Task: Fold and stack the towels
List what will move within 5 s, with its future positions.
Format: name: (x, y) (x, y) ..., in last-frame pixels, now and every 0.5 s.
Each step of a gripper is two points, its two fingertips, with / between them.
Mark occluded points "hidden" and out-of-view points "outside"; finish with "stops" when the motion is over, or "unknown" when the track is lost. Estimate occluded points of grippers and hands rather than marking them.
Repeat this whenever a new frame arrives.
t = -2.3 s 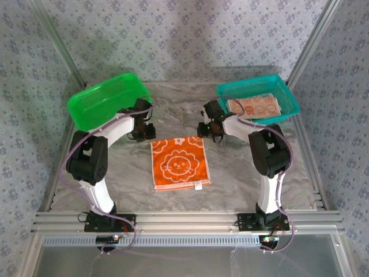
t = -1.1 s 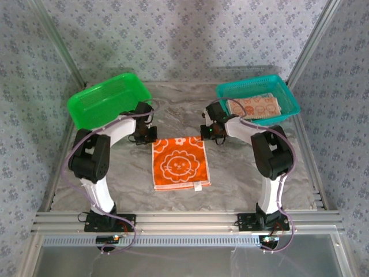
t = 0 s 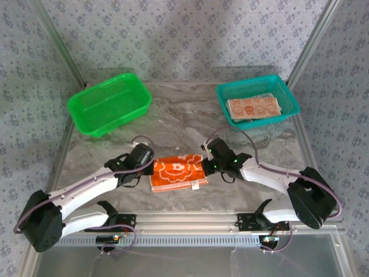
robot's left gripper: (148, 164)/(148, 164) (142, 168)/(154, 166) (144, 176)/(152, 174) (146, 176)/(151, 174) (143, 184)/(146, 183) (144, 178)/(149, 176) (145, 177)/(152, 172) (149, 176)/(153, 174) (149, 175)/(149, 175) (150, 174)/(150, 174) (150, 184)/(150, 184)
robot's right gripper: (204, 164)/(204, 164) (201, 166)/(209, 164) (202, 167)/(208, 167) (202, 170)/(207, 170) (202, 171)/(207, 172) (202, 173)/(206, 173) (201, 172)/(205, 172) (201, 173)/(204, 173) (202, 171)/(202, 171) (204, 168)/(204, 168) (206, 173)/(206, 173)

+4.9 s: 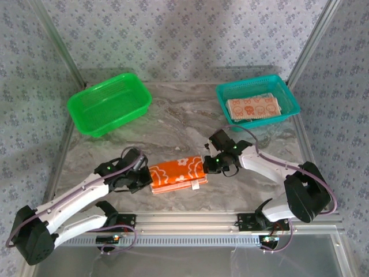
orange towel with white pattern: (178, 174) (178, 175) (178, 176) (178, 176) (178, 176) (179, 176) (182, 175) (190, 167) (206, 145) (228, 107) (245, 94)
robot's left gripper: (150, 182)/(150, 182) (151, 190)/(151, 190) (145, 192)/(154, 186) (147, 182)/(153, 179) (150, 181)/(154, 179) (152, 182)/(156, 180) (136, 173)/(147, 167) (124, 170)/(137, 160) (126, 164)/(140, 155) (128, 160)/(142, 152) (129, 160)/(143, 152)
robot's right gripper: (205, 171)/(205, 171) (206, 178)/(207, 178) (204, 180)/(210, 179) (199, 171)/(207, 170) (197, 172)/(206, 170) (201, 171)/(205, 171) (202, 170)/(202, 170) (208, 162)/(209, 162) (218, 132)/(218, 132) (235, 95)/(235, 95) (264, 76)/(264, 75)

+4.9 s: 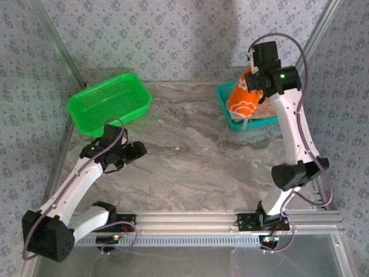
orange towel with white pattern: (245, 94) (244, 94) (242, 96) (240, 100) (244, 102) (251, 105) (254, 106) stops
robot's left gripper: (129, 160)/(143, 152) (130, 161)/(144, 152) (130, 161)/(144, 153) (130, 163)/(144, 154) (130, 163)/(144, 154) (127, 165)/(141, 155) (120, 165)/(138, 154) (96, 149)/(117, 139) (90, 152)/(111, 146) (94, 139)/(114, 133) (102, 134)/(122, 131)
robot's right gripper: (259, 78)/(259, 78) (265, 77)/(265, 77) (247, 82)/(247, 82) (244, 86)/(244, 86) (257, 88)/(257, 88) (271, 95)/(272, 95) (265, 95)/(285, 97) (251, 100)/(272, 104) (239, 148)/(259, 147) (243, 136)/(263, 135) (245, 129)/(265, 129)

